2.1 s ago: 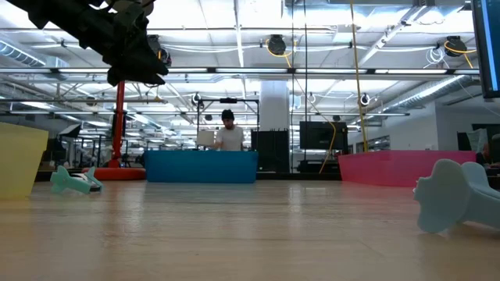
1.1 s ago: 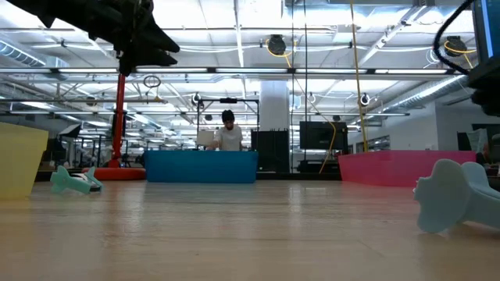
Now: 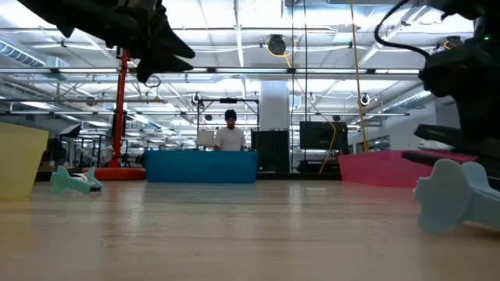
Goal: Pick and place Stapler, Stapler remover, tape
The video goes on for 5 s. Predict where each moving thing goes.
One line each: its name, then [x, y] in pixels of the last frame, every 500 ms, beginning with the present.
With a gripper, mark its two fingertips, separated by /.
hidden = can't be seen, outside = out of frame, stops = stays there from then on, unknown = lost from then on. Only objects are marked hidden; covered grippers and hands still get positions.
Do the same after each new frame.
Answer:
black stapler: [461, 155] [388, 131] [316, 102] [295, 92] [293, 92] [295, 93] [291, 91] [287, 89] [286, 87] [280, 90] [251, 101]
robot's left gripper: [194, 67]/[197, 55] [209, 43]/[209, 29] [229, 46]/[229, 37] [244, 45]/[244, 39] [263, 57]/[263, 51] [281, 66]/[279, 60] [284, 67]/[281, 59] [287, 75]/[283, 67] [289, 70]/[287, 64] [285, 73]/[283, 68] [255, 87]/[253, 84]
robot's right gripper: [473, 143]/[487, 148] [391, 121]/[398, 126] [318, 94]/[322, 99] [301, 87]/[305, 93] [299, 86]/[303, 91] [300, 87]/[303, 92] [298, 86]/[301, 91] [295, 84]/[297, 89] stops

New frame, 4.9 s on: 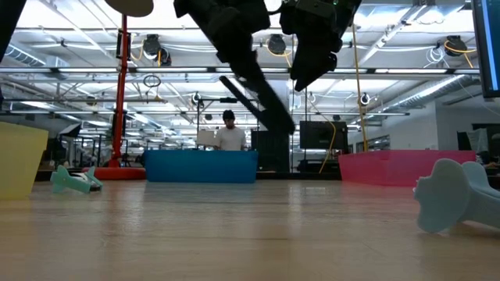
black stapler: [259, 100] [219, 105] [219, 117] [220, 129] [220, 140] [220, 141] [214, 146] [216, 148] hidden hidden hidden
robot's left gripper: [266, 84]/[264, 80] [226, 90]/[230, 89] [219, 112]/[222, 112] [222, 117]/[223, 117] [226, 131]/[227, 131] [225, 132]/[226, 131] [219, 138]/[221, 136] [222, 140]/[223, 138] [219, 147]/[221, 146] [215, 142]/[216, 142] [213, 140]/[214, 142]
robot's right gripper: [292, 81]/[298, 90] [293, 81]/[299, 89] [293, 82]/[299, 90] [293, 85]/[299, 92] [287, 82]/[294, 90] [283, 80]/[291, 88] [280, 78]/[288, 87] [280, 77]/[287, 86] [275, 74]/[283, 83] stops

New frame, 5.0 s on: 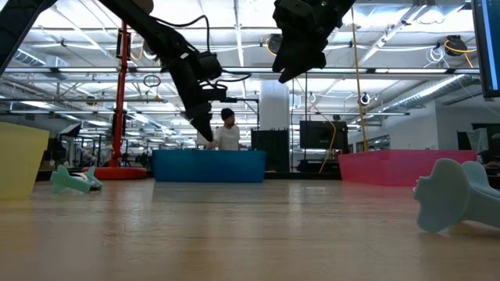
robot's left gripper: [213, 140]/[214, 142] [210, 144]/[209, 148] [212, 158]/[210, 162] [215, 159]/[213, 161] [219, 144]/[218, 146] [228, 146]/[225, 148] [223, 154]/[221, 157] [225, 153]/[223, 156] [222, 154]/[220, 156] [221, 154]/[218, 157] [218, 168]/[215, 171]

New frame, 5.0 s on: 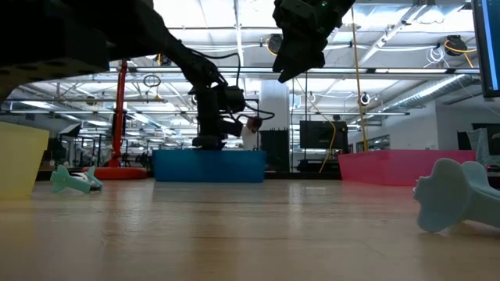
robot's left gripper: [218, 168]/[215, 171] [219, 166]/[216, 168] [231, 157]/[228, 158] [228, 167]/[225, 169] [224, 166]/[220, 171] [221, 136]/[219, 142] [223, 75]/[221, 61] [240, 59]/[243, 41] [251, 39]/[260, 16] [253, 1]/outside outside
robot's right gripper: [275, 73]/[281, 82] [275, 74]/[281, 82] [274, 73]/[280, 82] [274, 73]/[280, 82] [274, 73]/[280, 82] [284, 79]/[290, 87] [356, 71]/[347, 88] outside/[475, 70] outside outside outside

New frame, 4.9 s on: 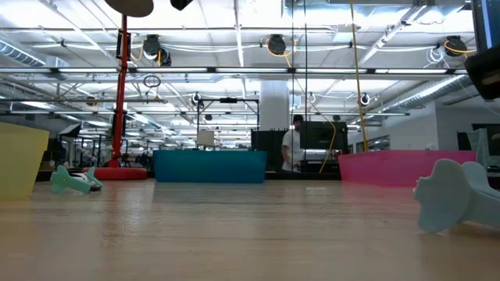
pale green stapler: hidden hidden hidden hidden hidden hidden [462, 94] [397, 85] [323, 82] [313, 84] [315, 83]
robot's left gripper: outside outside outside outside outside outside outside outside [261, 17]/outside [272, 41]/[281, 25] [293, 56]/[302, 46]
robot's right gripper: outside outside outside outside outside outside outside [393, 84]/[381, 90] [341, 101]/[336, 102] [324, 89]/[320, 92] [330, 91]/[326, 95]

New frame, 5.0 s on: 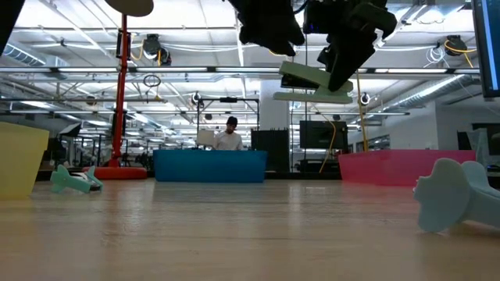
pale green stapler: [315, 83] [316, 82] [303, 57] [306, 58] [310, 60] [278, 81] [237, 106] [225, 137] hidden hidden hidden
robot's left gripper: [293, 56]/[302, 46] [293, 63]/[302, 55] [289, 68]/[296, 60] [300, 55]/[310, 43] [301, 54]/[306, 48] [270, 65]/[274, 61] [231, 93]/[234, 94] [228, 129]/[230, 129] [230, 139]/[231, 139] [230, 152]/[231, 152] [227, 154]/[230, 157]
robot's right gripper: [330, 91]/[326, 95] [332, 88]/[327, 93] [320, 64]/[316, 71] [326, 67]/[322, 74] [326, 66]/[322, 73] [337, 70]/[330, 81] [345, 74]/[338, 85] [347, 86]/[343, 91] [334, 81]/[334, 87] [329, 79]/[329, 85] [326, 77]/[326, 84]

